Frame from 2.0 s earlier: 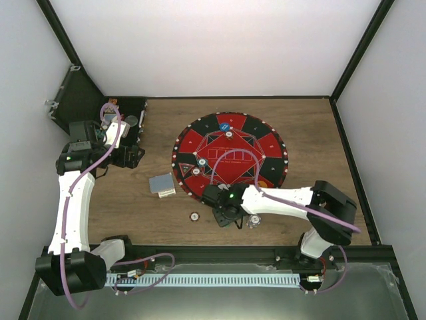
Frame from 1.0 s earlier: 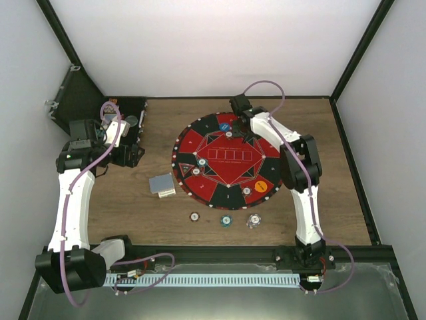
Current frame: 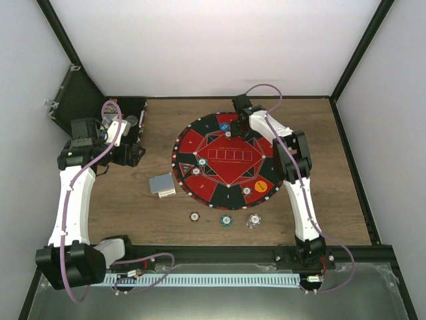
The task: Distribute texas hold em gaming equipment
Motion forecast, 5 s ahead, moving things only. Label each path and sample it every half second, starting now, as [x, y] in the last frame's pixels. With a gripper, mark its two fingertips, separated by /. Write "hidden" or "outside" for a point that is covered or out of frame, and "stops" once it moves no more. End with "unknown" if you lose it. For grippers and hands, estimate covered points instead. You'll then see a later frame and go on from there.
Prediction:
right gripper: [236, 135]/[246, 133] [242, 128]/[253, 126] [217, 214]/[228, 210] [220, 222]/[232, 219] [222, 222]/[231, 219] [221, 221]/[230, 218] [228, 207]/[237, 205] [240, 187]/[249, 186] [248, 176]/[257, 175] [248, 176]/[258, 175] [250, 177]/[261, 175]

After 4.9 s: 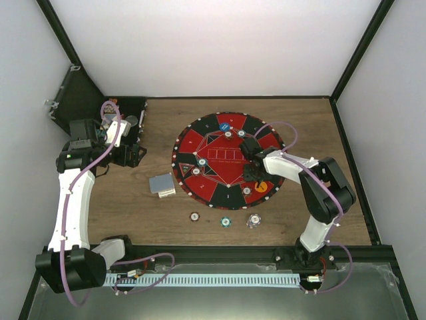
right gripper: [250, 177]/[260, 175] [248, 175]/[259, 174] [243, 189]/[254, 188] [244, 210]/[256, 209] [248, 219]/[259, 218] [250, 220]/[260, 219] [250, 220]/[260, 219] [245, 214]/[254, 213] [218, 197]/[228, 195] [203, 190]/[212, 186] [196, 187]/[206, 183]

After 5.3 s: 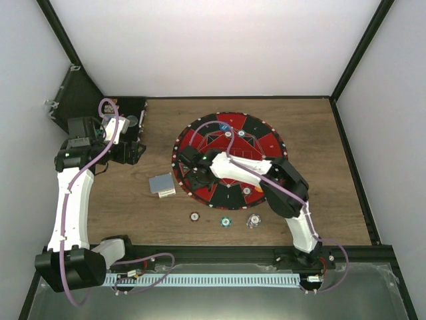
purple and white poker chip: [255, 219] [255, 219] [255, 219] hidden hidden hidden hidden hidden hidden hidden [254, 133]
right gripper: [192, 185]/[202, 181] [219, 201]/[230, 199] [247, 218]/[258, 216] [249, 220]/[260, 219] [250, 220]/[259, 219] [249, 220]/[259, 218] [246, 207]/[255, 206] [243, 175]/[252, 174] [249, 140]/[258, 139] [248, 134]/[258, 134] [248, 131]/[259, 131]

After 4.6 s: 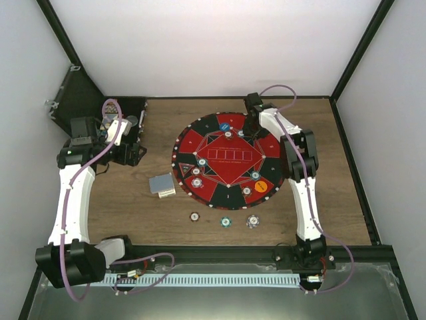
left gripper: [146, 149]/[140, 162] [146, 149]/[140, 162] [147, 149]/[140, 162] [149, 149]/[141, 161] [149, 149]/[141, 161] [149, 149]/[141, 161] [149, 150]/[141, 162] [148, 151]/[140, 163] [148, 151]/[140, 164] [147, 157]/[138, 169] [148, 167]/[140, 178]
right gripper: [248, 134]/[258, 133] [248, 131]/[260, 131] [249, 164]/[260, 164] [248, 206]/[259, 205] [248, 221]/[258, 220] [247, 219]/[256, 218] [240, 211]/[249, 210] [232, 200]/[241, 199] [234, 187]/[243, 185] [235, 181]/[245, 179] [230, 183]/[238, 183]

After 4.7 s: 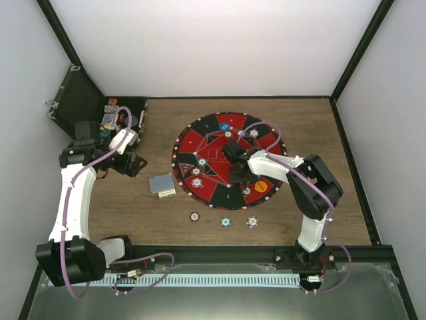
left gripper: [147, 162]/[138, 173] [148, 171]/[142, 182] [149, 180]/[146, 190] [151, 184]/[150, 196] [153, 184]/[152, 196] [153, 183]/[152, 196] [153, 182]/[152, 195] [153, 180]/[153, 194] [154, 178]/[154, 193] stops
right gripper: [236, 181]/[246, 179] [227, 184]/[233, 187] [217, 187]/[220, 195] [211, 190]/[213, 200] stops

